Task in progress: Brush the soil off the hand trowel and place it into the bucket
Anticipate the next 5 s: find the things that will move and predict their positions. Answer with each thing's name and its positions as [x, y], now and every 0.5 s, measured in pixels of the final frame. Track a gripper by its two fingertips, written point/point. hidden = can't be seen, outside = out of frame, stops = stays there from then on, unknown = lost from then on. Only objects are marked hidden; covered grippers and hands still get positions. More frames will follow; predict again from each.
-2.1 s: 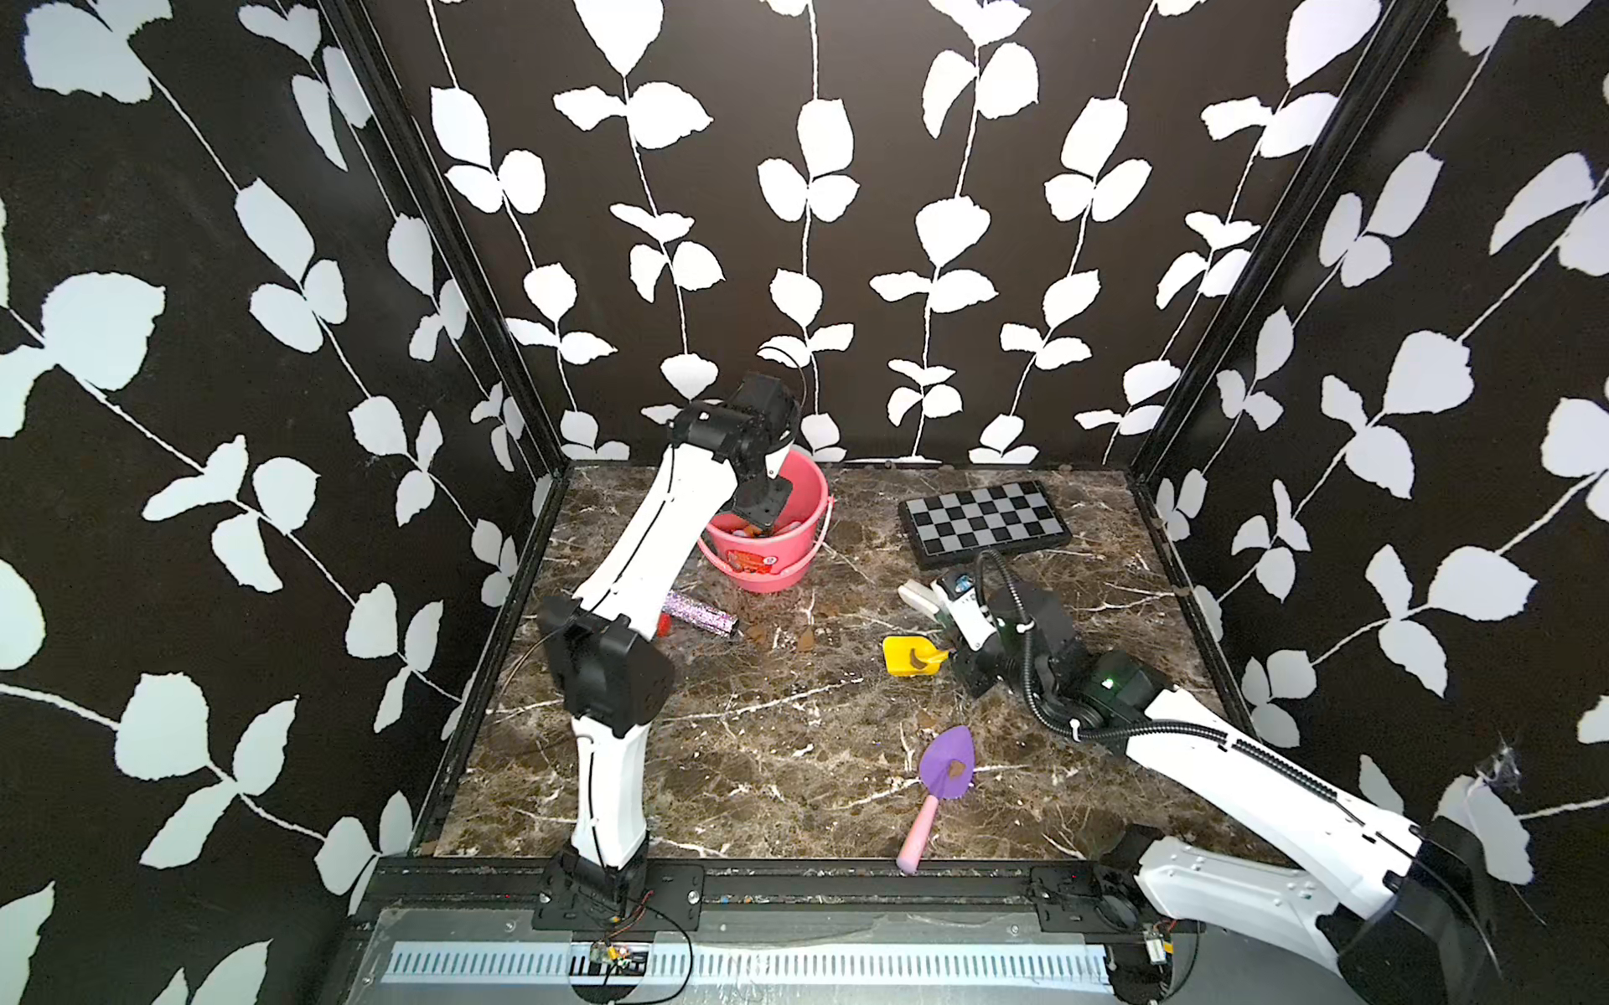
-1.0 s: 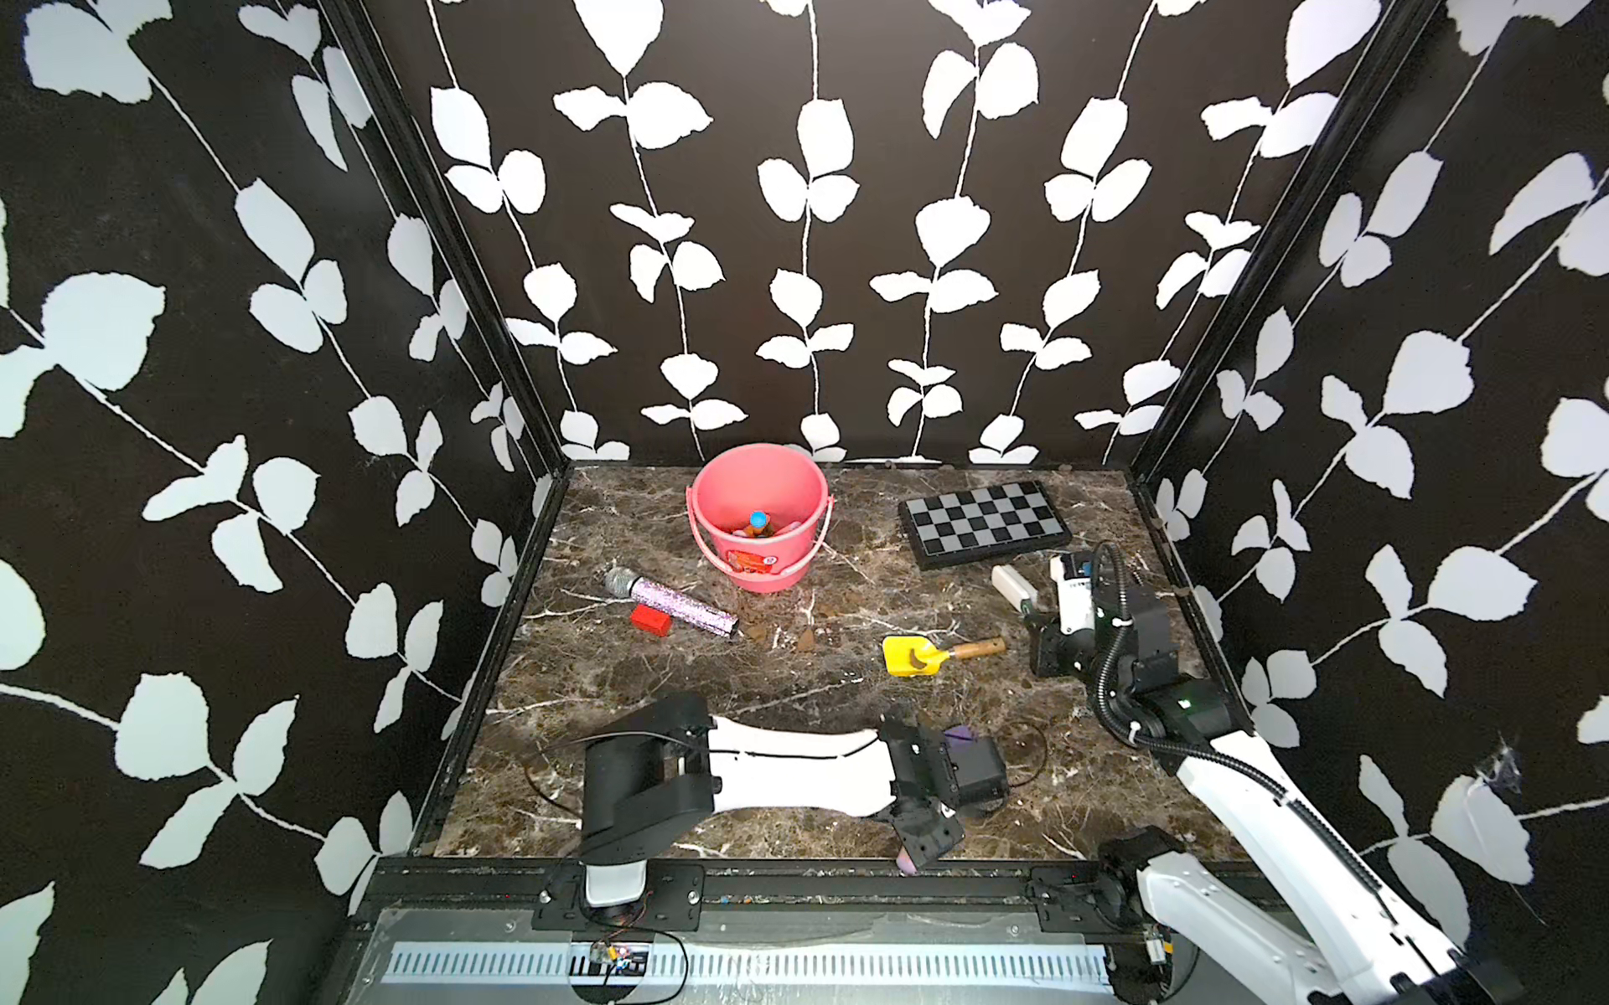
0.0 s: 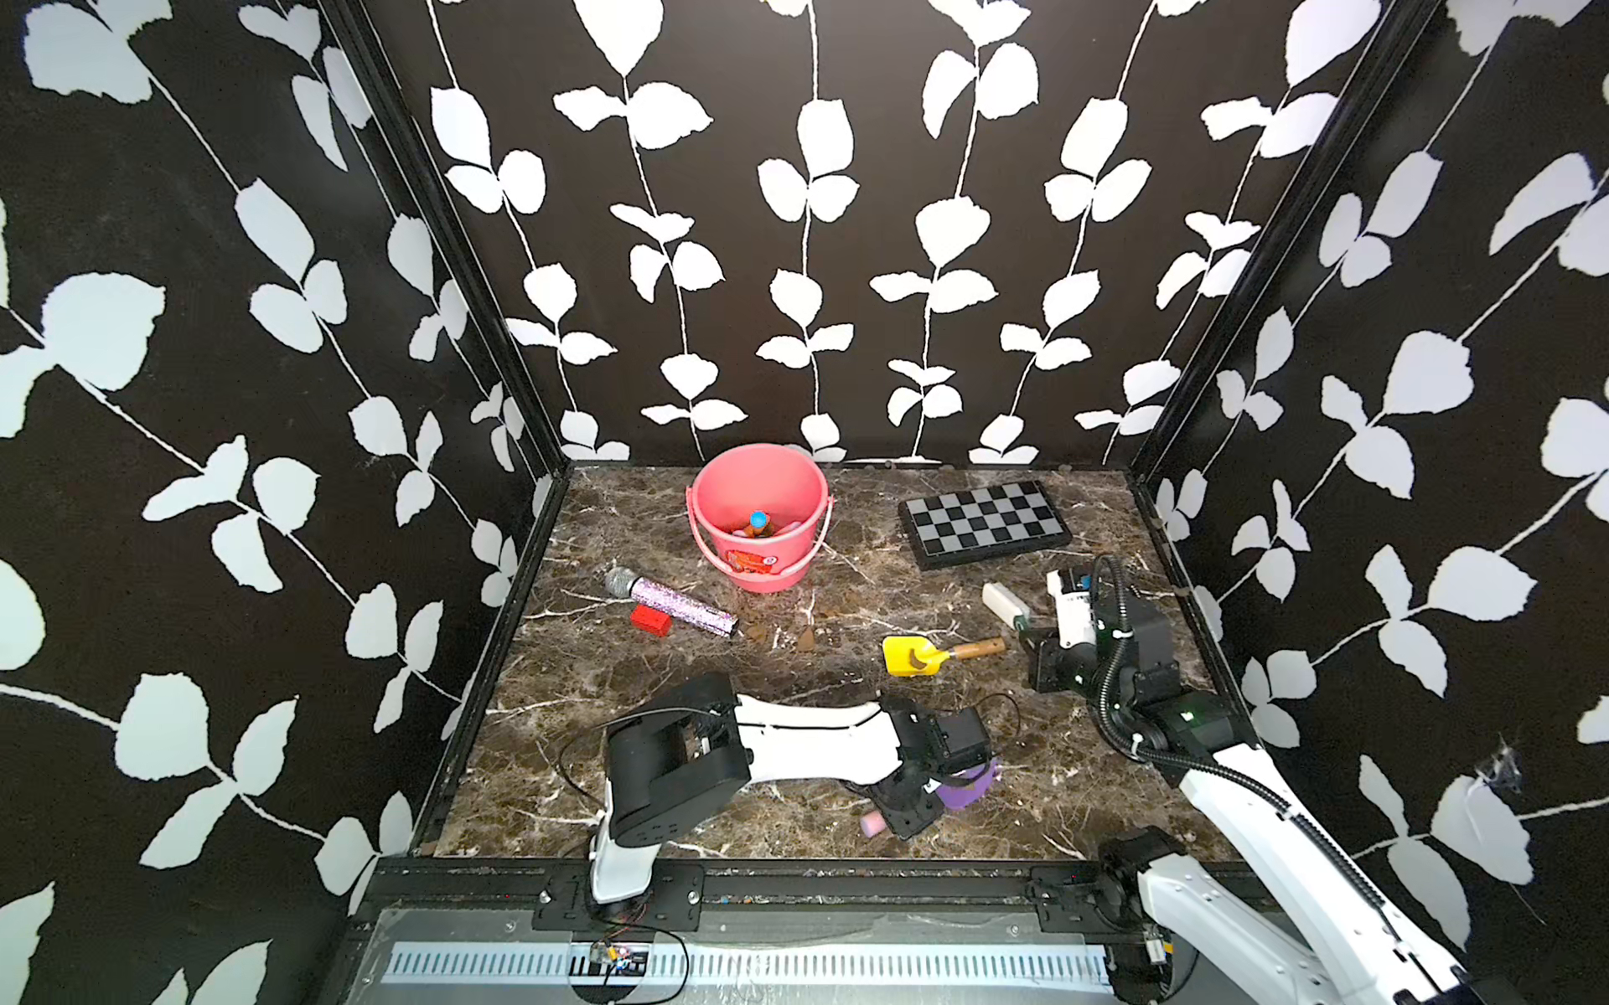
purple trowel with pink handle: [935, 796] [894, 741] [876, 724] [872, 726] [871, 725] [850, 698] [824, 664] [818, 665] [812, 669] stops
white and green brush: [1031, 628] [1021, 624] [1014, 623] [1009, 623] [1000, 625] [953, 633] [893, 646] [887, 644] [888, 641] [876, 652] [863, 663]
left gripper: [905, 809]/[915, 822] [861, 757]/[871, 767] [842, 743]/[852, 753] [838, 745]/[848, 755] [839, 743]/[849, 753] [821, 716]/[831, 726] [799, 683]/[809, 693] [794, 684]/[804, 694] [790, 686]/[800, 696] stops
right gripper: [1028, 638]/[1041, 631] [1018, 634]/[1031, 627] [1012, 633]/[1024, 626] [1006, 633]/[1019, 625] [998, 634]/[1010, 624] [957, 641]/[965, 630] [900, 655]/[905, 644] [894, 653]/[899, 641] [896, 651]/[901, 638] [885, 661]/[890, 648] [873, 670]/[878, 658]

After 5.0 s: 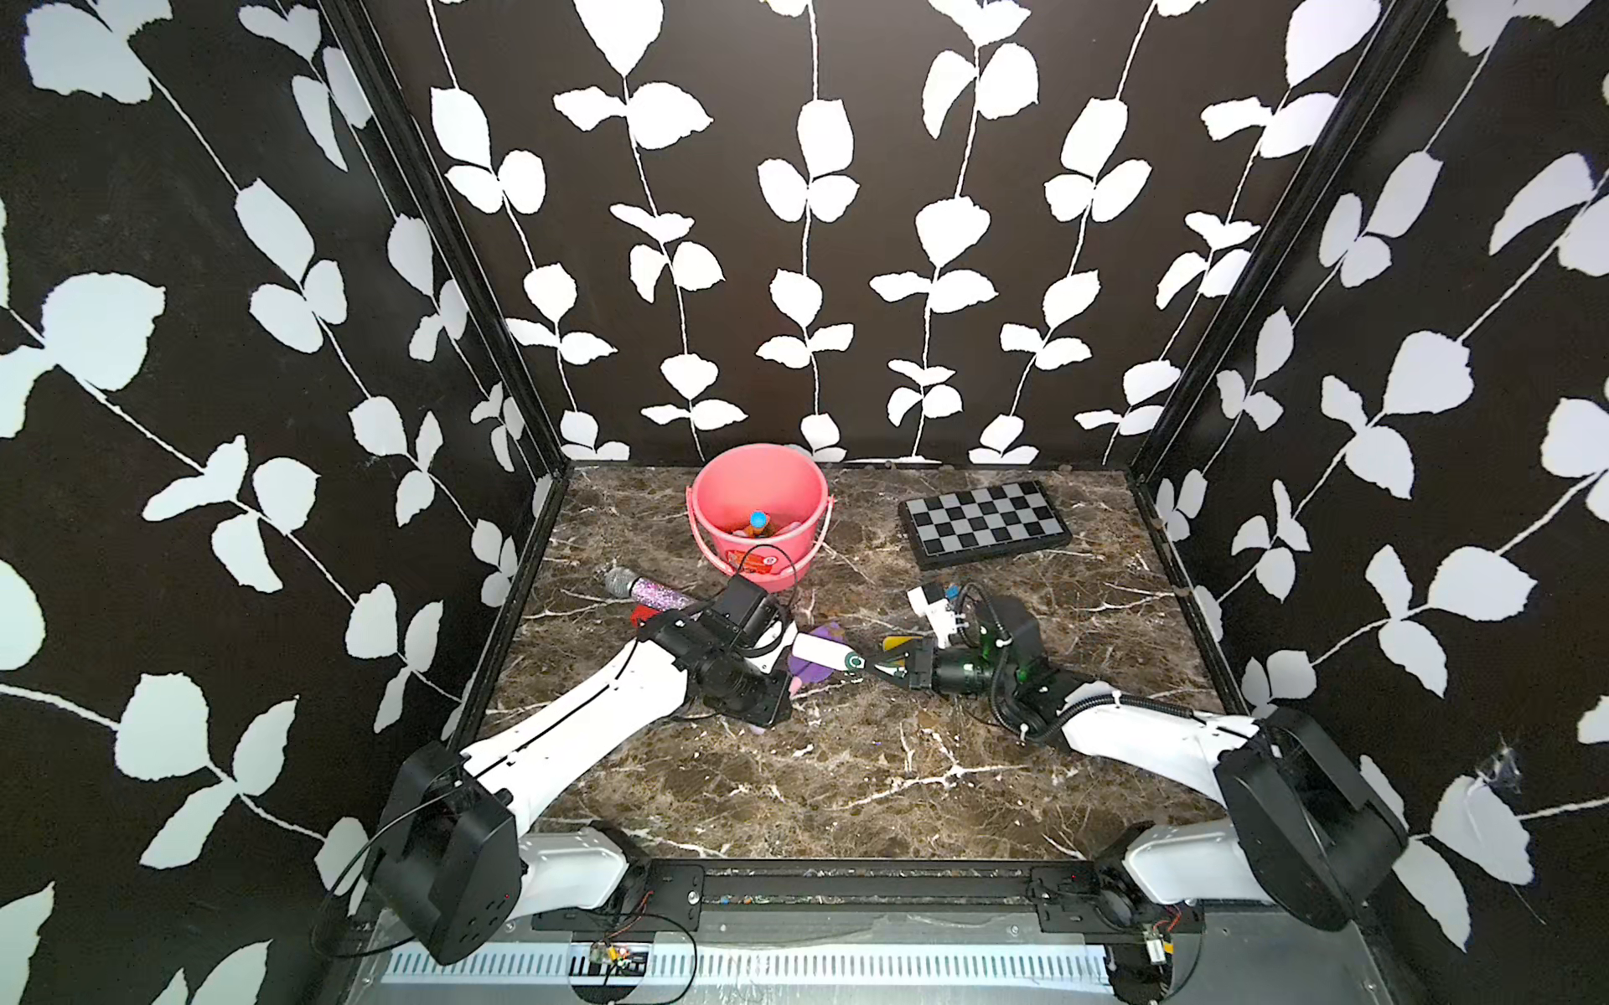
purple trowel with pink handle: [802, 671] [802, 670] [802, 668] [802, 666] [800, 662] [798, 662] [795, 656] [764, 641] [782, 661] stops
white and green brush: [862, 663] [886, 641] [885, 644] [872, 655] [894, 630] [893, 626] [913, 621] [905, 676] [832, 744] [836, 724] [840, 710]
left gripper: [782, 688]/[792, 698] [781, 687]/[791, 697] [781, 686]/[791, 696] [782, 684]/[792, 694] [780, 680]/[790, 690] [778, 680]/[788, 690] [774, 673]/[784, 683] [752, 666]/[762, 676] [772, 683]/[779, 693] stops
right gripper: [872, 671]/[877, 658] [894, 650]/[900, 638] [892, 653]/[899, 641] [879, 663]/[885, 652] [901, 639]/[908, 629] [900, 636]/[906, 625] [918, 631]/[925, 618] [910, 686]/[918, 676] [845, 751]/[847, 741] [847, 733]/[851, 723] [850, 720]/[855, 710]

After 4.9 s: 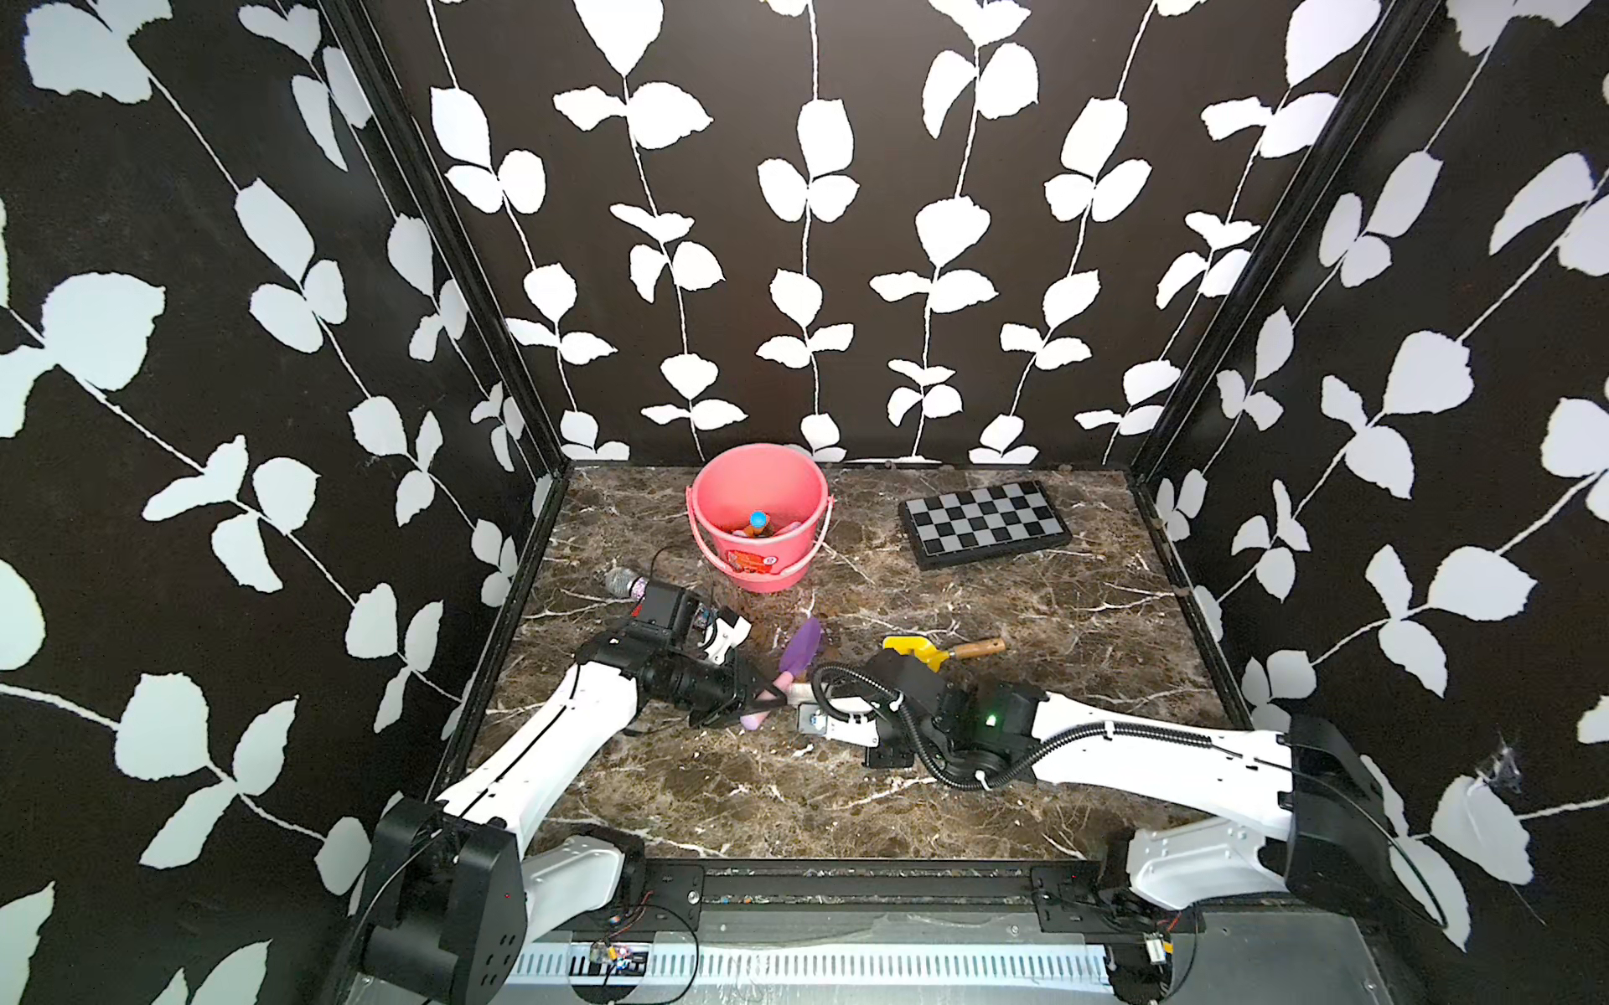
white and green brush: [840, 709] [838, 712] [837, 701] [854, 693] [854, 692] [855, 689] [865, 673] [870, 665] [860, 686] [860, 683] [850, 696]
left gripper: [777, 691]/[784, 701] [777, 694]/[785, 704] [779, 691]/[787, 701] [779, 697]/[787, 708] [781, 697]/[788, 707] [783, 697]/[790, 707] [785, 698]/[791, 708] [785, 699]/[790, 709] [777, 703]/[782, 714] [764, 706]/[769, 719] [757, 714]/[764, 726]
right gripper: [850, 719]/[855, 709] [848, 722]/[853, 712] [847, 711]/[852, 701] [862, 705]/[869, 695] [861, 703]/[869, 693] [862, 700]/[870, 690] [869, 685]/[878, 675] [873, 677]/[883, 667] [865, 696]/[872, 686] [865, 693]/[872, 683] [855, 706]/[862, 696]

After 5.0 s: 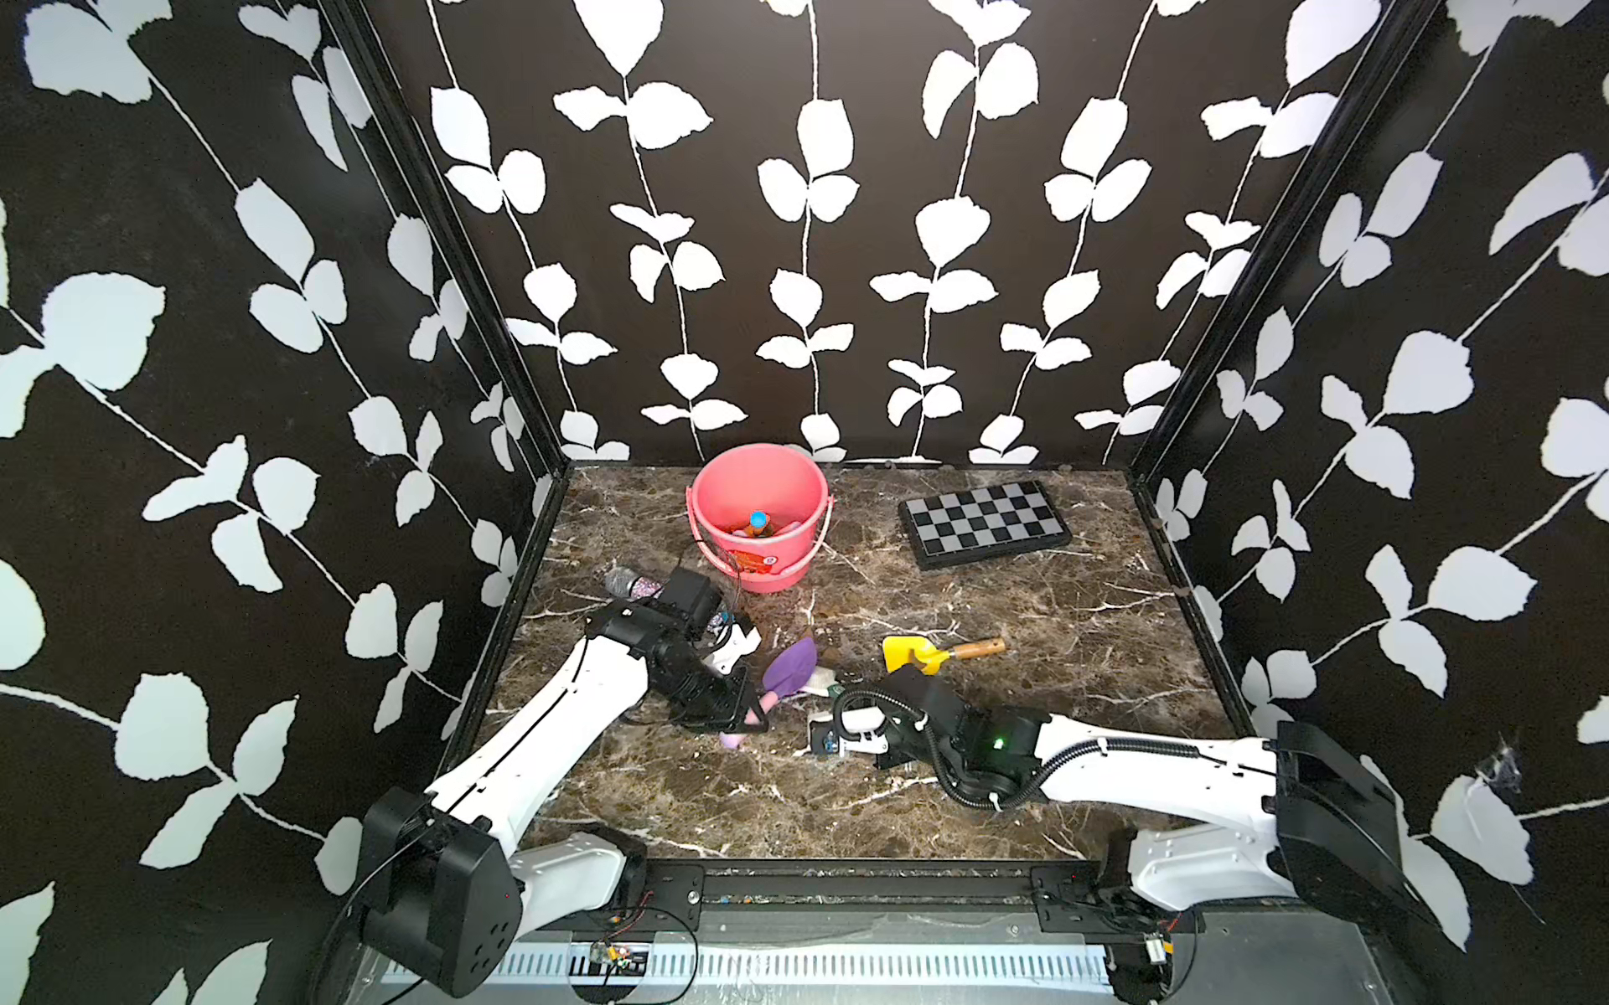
purple trowel with pink handle: [774, 686] [765, 678] [748, 624] [746, 538] [754, 487] [750, 489] hidden hidden [742, 530] hidden hidden
white and green brush: [850, 696] [884, 651] [921, 612] [922, 610] [902, 626] [893, 638] [894, 638] [908, 635] [974, 626] [1027, 650] [1010, 696]
left gripper: [757, 714]/[764, 726] [742, 708]/[752, 718] [723, 657]/[734, 666] [724, 577]/[737, 583] [738, 522]/[752, 527] [735, 513]/[750, 518] [731, 518]/[754, 523] [733, 518]/[762, 520] [756, 519]/[779, 509] [784, 573]/[802, 553] [805, 615]/[823, 595]
right gripper: [855, 706]/[862, 696] [887, 661]/[896, 652] [921, 625]/[934, 617] [924, 623]/[935, 614] [907, 637]/[914, 627] [898, 648]/[905, 638] [899, 648]/[906, 638] [913, 646]/[921, 636] [976, 638]/[986, 628] [1025, 660]/[1035, 650] [1010, 706]/[1020, 696]

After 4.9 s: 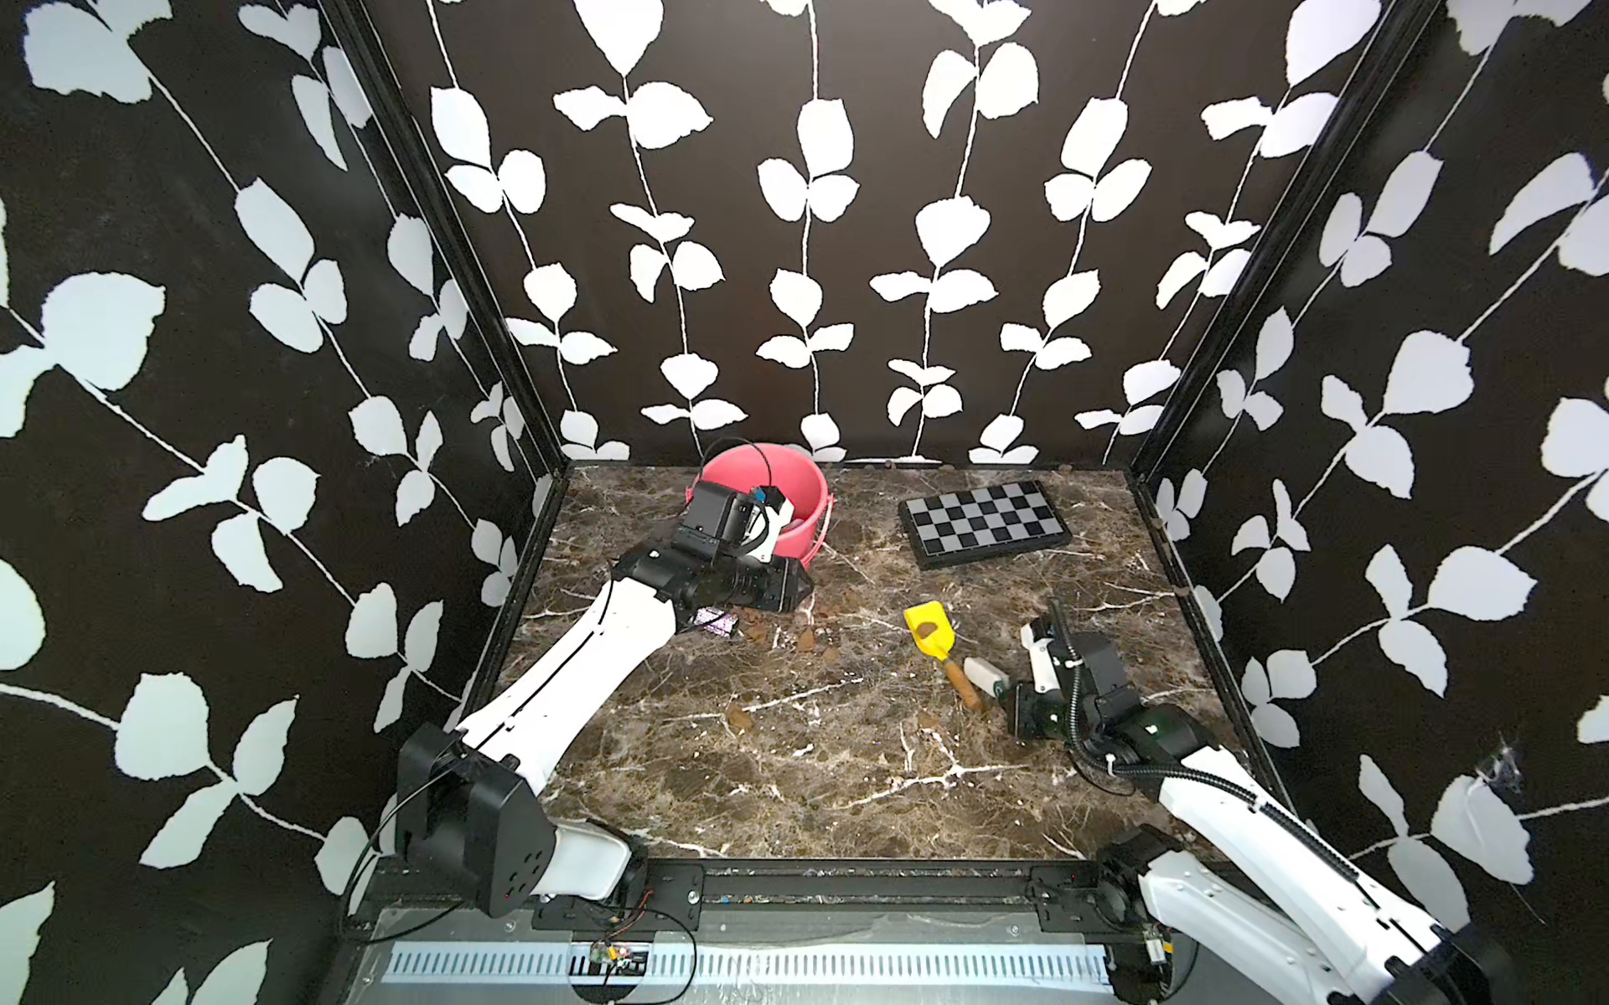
yellow shovel with wooden handle: [943, 651] [941, 653] [940, 653] [940, 653] hidden hidden [915, 633] [851, 627] [823, 648] [812, 659] [808, 659]
white and green brush: [1011, 696] [1006, 694] [1025, 656] [1029, 636] [1023, 636] [1024, 635] [1025, 631] [963, 637] [895, 658] [898, 645] [874, 659]
left gripper: [795, 603]/[812, 583] [848, 663]/[865, 643] [905, 685]/[931, 677] [929, 694]/[955, 693] [933, 696]/[947, 698] [925, 690]/[937, 693] [894, 666]/[906, 672] [825, 653]/[836, 662] [795, 671]/[805, 681] [784, 682]/[794, 692] [780, 681]/[790, 691]
right gripper: [1011, 706]/[1021, 696] [1006, 704]/[1016, 694] [1023, 666]/[1033, 656] [1026, 646]/[1036, 636] [1021, 646]/[1031, 636] [1022, 645]/[1032, 635] [1025, 641]/[1035, 631] [969, 647]/[977, 637] [905, 666]/[911, 656] [907, 655]/[912, 643] [884, 667]/[889, 656]

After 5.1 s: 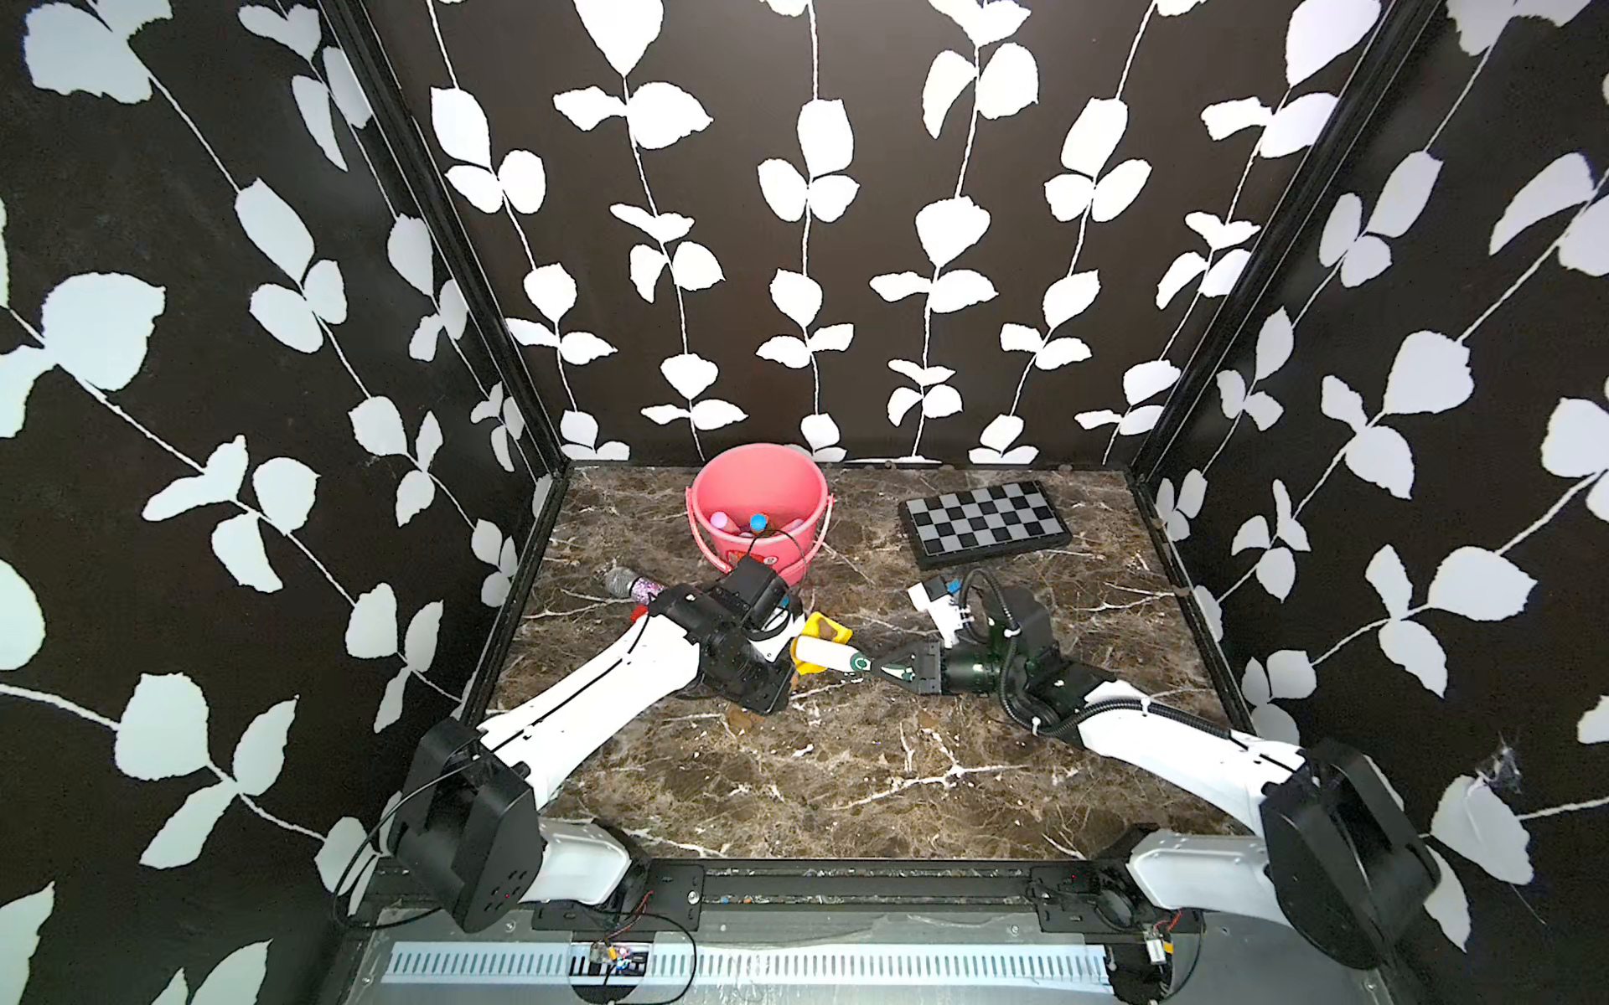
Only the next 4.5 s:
yellow shovel with wooden handle: [807, 658] [804, 661] [805, 661] [807, 661] [807, 661] [806, 659] [804, 658] [787, 653] [766, 647] [776, 667]
white and green brush: [867, 663] [886, 645] [877, 650] [897, 627] [906, 632] [887, 649] [864, 666] [868, 682] [876, 700] [831, 722]
right gripper: [877, 671]/[882, 661] [894, 655]/[899, 643] [884, 658]/[889, 647] [904, 637]/[910, 624] [911, 642]/[918, 630] [894, 658]/[900, 646] [875, 674]/[880, 664] [877, 691]/[883, 681] [884, 710]/[891, 700] [843, 732]/[848, 722]

